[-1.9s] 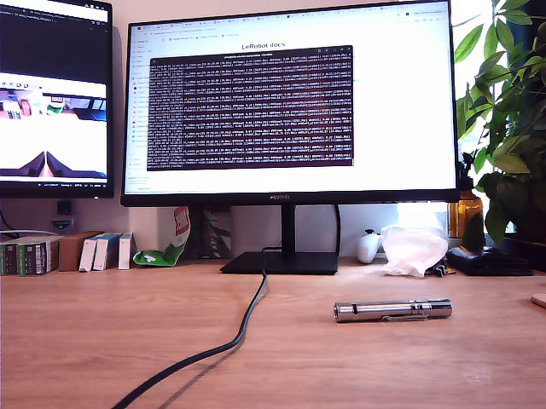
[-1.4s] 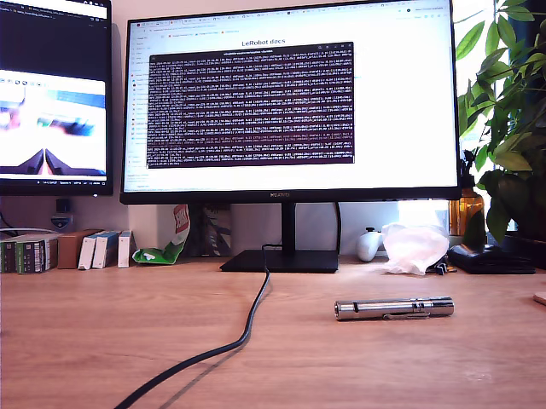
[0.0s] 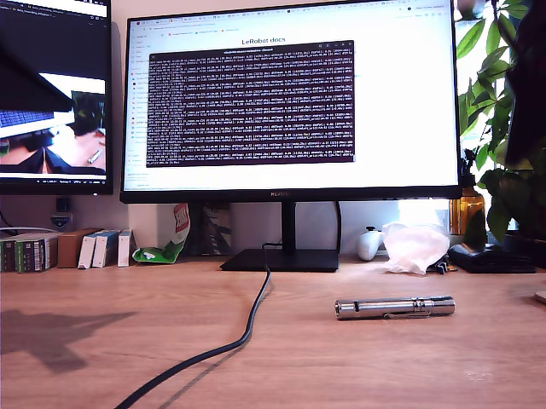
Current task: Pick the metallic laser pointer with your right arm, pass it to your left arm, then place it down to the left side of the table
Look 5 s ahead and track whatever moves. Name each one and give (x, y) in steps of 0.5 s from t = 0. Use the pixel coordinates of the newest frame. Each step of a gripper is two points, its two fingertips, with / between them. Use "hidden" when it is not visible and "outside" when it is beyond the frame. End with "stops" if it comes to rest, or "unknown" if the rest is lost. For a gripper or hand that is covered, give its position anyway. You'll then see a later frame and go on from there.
metallic laser pointer: (395, 308) (395, 308) (395, 308) (395, 308) (395, 308) (395, 308) (395, 308) (356, 284) (284, 172) (232, 83) (194, 42)
left gripper: (70, 107)/(73, 103) (77, 108)/(80, 105) (78, 109)/(81, 105) (78, 109)/(81, 105) (78, 109)/(81, 105) (78, 109)/(81, 105) (78, 109)/(81, 105) (82, 91)/(86, 86) (101, 56)/(109, 45) (129, 34)/(140, 20) (157, 20)/(167, 11)
right gripper: (511, 165)/(508, 161) (468, 211)/(464, 207) (427, 243)/(420, 235) (386, 272)/(376, 257) (367, 296)/(355, 278) (381, 313)/(369, 296) (377, 318)/(366, 301) (334, 290)/(326, 278) (261, 168)/(257, 160) outside outside

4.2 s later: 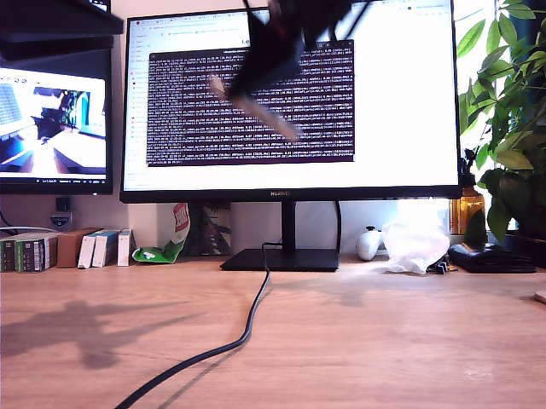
metallic laser pointer: (254, 108) (217, 67) (179, 25) (155, 0) (149, 2) (143, 3) (100, 21) (89, 50) (89, 62) (88, 67) (88, 78)
left gripper: (113, 42)/(123, 26) (140, 28)/(151, 17) (168, 15)/(179, 8) (183, 9)/(194, 3) (181, 14)/(189, 6) (178, 19)/(184, 8) (142, 48)/(147, 37) (135, 84)/(139, 75) (134, 97)/(139, 88) (133, 104)/(138, 95) (132, 116)/(137, 107)
right gripper: (231, 100)/(228, 93) outside outside outside outside outside (226, 20)/(216, 9) (264, 41)/(259, 37) (330, 68)/(327, 64) (403, 58)/(399, 55) (487, 57)/(484, 53)

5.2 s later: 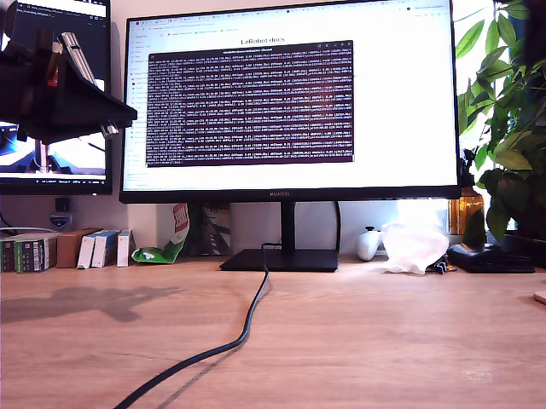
metallic laser pointer: (89, 85) (55, 134) (20, 183) (6, 225) (4, 263) (13, 283) (28, 291) (44, 300) stops
left gripper: (131, 123)/(136, 114) (92, 167)/(102, 161) (52, 212)/(68, 208) (29, 249)/(48, 244) (17, 282)/(36, 273) (13, 288)/(30, 279) (12, 277)/(28, 269) (12, 265)/(25, 260) outside outside outside

